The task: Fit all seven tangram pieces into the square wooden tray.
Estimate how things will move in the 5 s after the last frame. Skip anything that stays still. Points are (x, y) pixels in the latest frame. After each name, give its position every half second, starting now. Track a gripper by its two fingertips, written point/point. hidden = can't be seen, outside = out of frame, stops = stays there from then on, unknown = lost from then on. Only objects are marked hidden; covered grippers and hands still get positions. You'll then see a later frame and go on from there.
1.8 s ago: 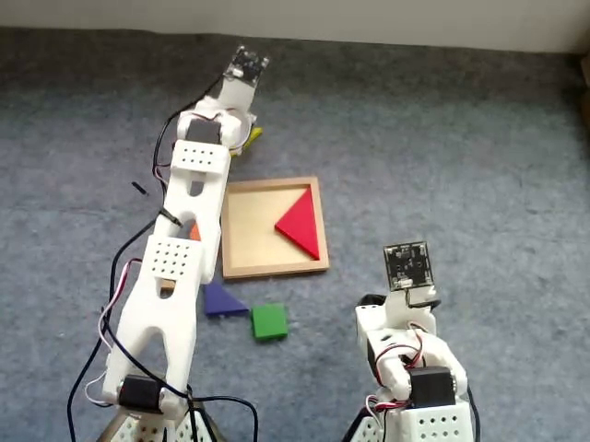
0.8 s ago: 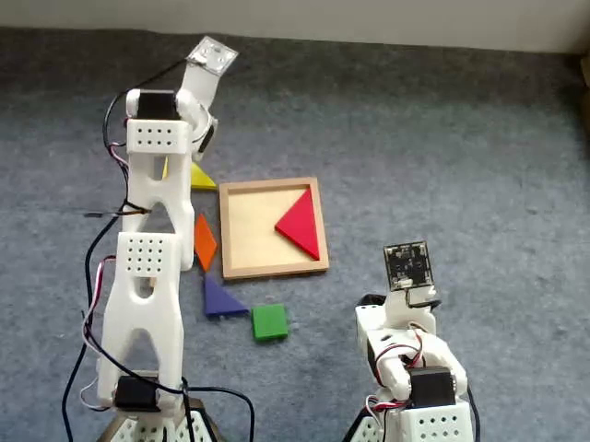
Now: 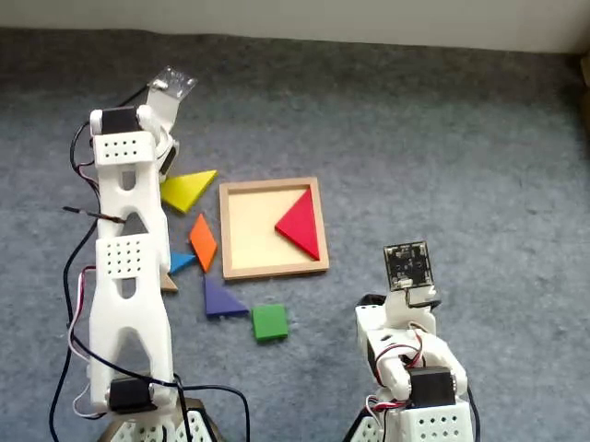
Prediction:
yellow triangle: (182, 191) (182, 191) (182, 191) (182, 190) (182, 190) (182, 189) (182, 194) (168, 203) (176, 192) (244, 195) (263, 206)
left gripper: (147, 180)/(160, 185) (137, 168)/(161, 178) (142, 171)/(175, 190) (162, 185)/(196, 214) (167, 184)/(199, 212) (171, 183)/(201, 211) (175, 185)/(201, 211) (173, 187)/(190, 206) (183, 174)/(198, 192) (251, 179)/(265, 198) (271, 189)/(287, 211)

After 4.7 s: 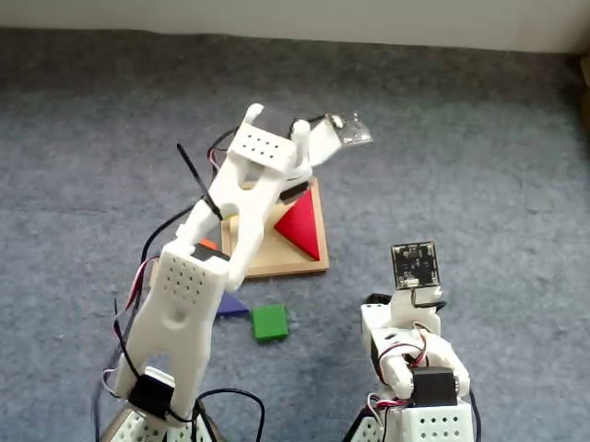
yellow triangle: (264, 202) (262, 211) (261, 216) (261, 217) (261, 217) (264, 213) (272, 204) (279, 195) (277, 198) (272, 202) (270, 202)
left gripper: (270, 186)/(284, 205) (271, 191)/(291, 216) (274, 189)/(298, 216) (270, 188)/(291, 209) (247, 212)/(259, 226) (230, 228)/(239, 238) (232, 214)/(241, 223) (235, 200)/(244, 207) (250, 208)/(259, 215) (267, 219)/(276, 226) (249, 206)/(258, 214)

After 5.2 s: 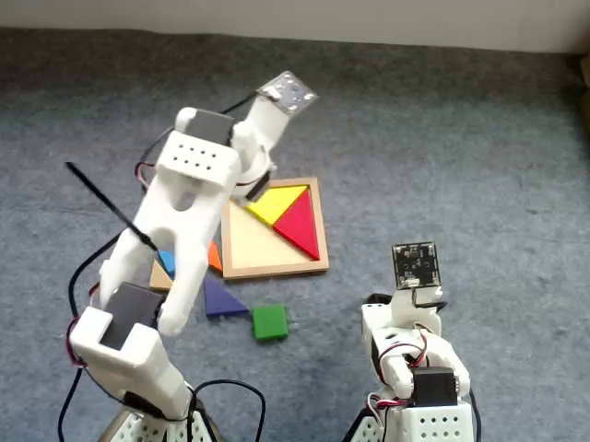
green square: (269, 322) (269, 322) (269, 322) (269, 322) (268, 324) (267, 326) hidden hidden (267, 238) (270, 244) (270, 244)
left gripper: (237, 198)/(246, 205) (203, 235)/(213, 245) (249, 289)/(264, 316) (262, 306)/(279, 340) (263, 311)/(278, 345) (260, 309)/(274, 338) (252, 281)/(270, 304) (244, 253)/(266, 270) (256, 237)/(278, 255) (256, 232)/(283, 254) (219, 246)/(247, 267)

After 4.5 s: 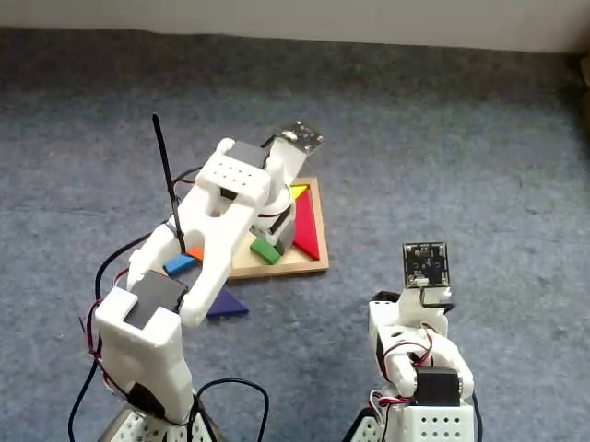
left gripper: (256, 232)/(283, 254) (219, 246)/(247, 267) (181, 260)/(211, 281) (144, 274)/(175, 294) (146, 277)/(176, 293) (148, 280)/(176, 291) (149, 277)/(170, 283) (164, 271)/(184, 280) (209, 267)/(225, 280) (252, 260)/(264, 273) (278, 247)/(290, 262)

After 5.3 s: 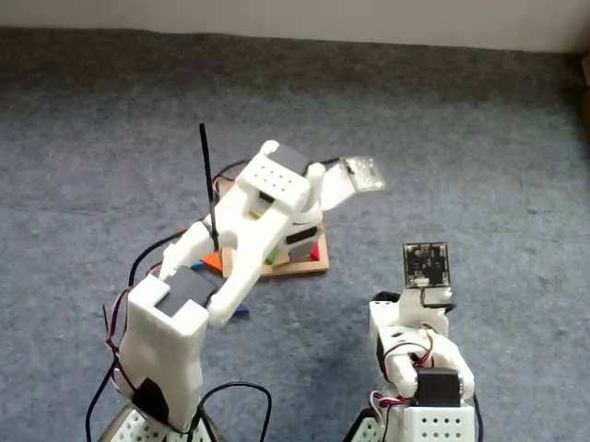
green square: (270, 244) (264, 239) (260, 236) (259, 235) (260, 235) (262, 236) (265, 238) stops
small blue triangle: (183, 262) (183, 262) (183, 262) (183, 262) (183, 262) (183, 262) (183, 262) (183, 262) (184, 262) (189, 262) (195, 254)
left gripper: (287, 245)/(299, 261) (281, 239)/(294, 254) (277, 231)/(291, 244) (266, 226)/(280, 238) (244, 230)/(257, 238) (224, 237)/(238, 245) (205, 244)/(219, 254) (183, 251)/(199, 266) (161, 257)/(183, 283) (172, 254)/(188, 278) (178, 252)/(190, 269)

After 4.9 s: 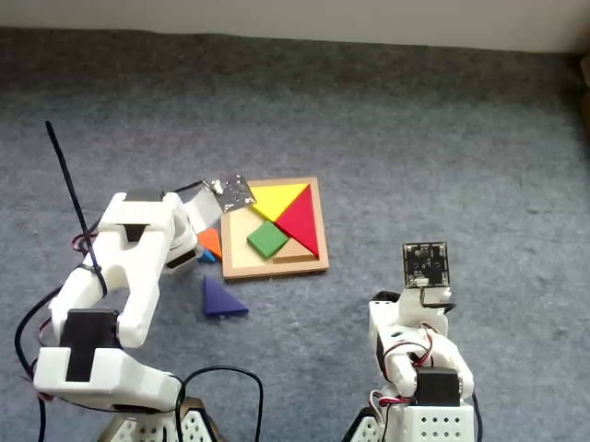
orange parallelogram: (203, 240) (203, 240) (203, 239) (203, 239) (203, 239) (203, 239) (194, 243) (188, 246) stops
small blue triangle: (195, 254) hidden hidden hidden hidden (193, 255) hidden (170, 268) hidden hidden hidden
left gripper: (178, 251)/(189, 269) (179, 254)/(195, 270) (179, 256)/(200, 272) (178, 260)/(202, 275) (176, 264)/(201, 275) (177, 258)/(208, 263) (169, 261)/(201, 268) (137, 260)/(173, 264) (143, 267)/(184, 271) (161, 269)/(196, 277) (155, 267)/(183, 272)

